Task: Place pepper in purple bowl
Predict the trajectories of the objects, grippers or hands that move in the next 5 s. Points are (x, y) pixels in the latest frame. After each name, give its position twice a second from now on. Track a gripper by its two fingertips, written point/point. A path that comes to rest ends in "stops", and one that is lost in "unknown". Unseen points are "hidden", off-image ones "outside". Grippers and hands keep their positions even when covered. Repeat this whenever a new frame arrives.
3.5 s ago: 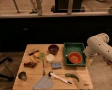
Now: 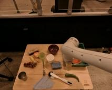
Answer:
robot's right gripper: (69, 70)/(64, 57) (77, 74)/(75, 61) (77, 78)/(76, 65) (76, 80)/(74, 67) (76, 83)/(74, 69) (75, 83)/(73, 70) (75, 84)/(73, 71) stops

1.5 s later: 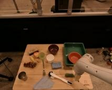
robot's right gripper: (76, 80)/(74, 67) (76, 83)/(74, 69) (75, 83)/(73, 70) (75, 84)/(73, 71) stops

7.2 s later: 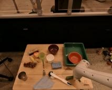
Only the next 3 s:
green pepper: (73, 78) (73, 77) (73, 76) (73, 75) (73, 74) (72, 74) (72, 73)
robot's right gripper: (73, 78)/(73, 77) (74, 77)/(73, 76) (75, 76)/(75, 76) (74, 76)/(74, 75) (74, 75)/(74, 74) (73, 73)/(73, 73) (71, 72)/(71, 71)

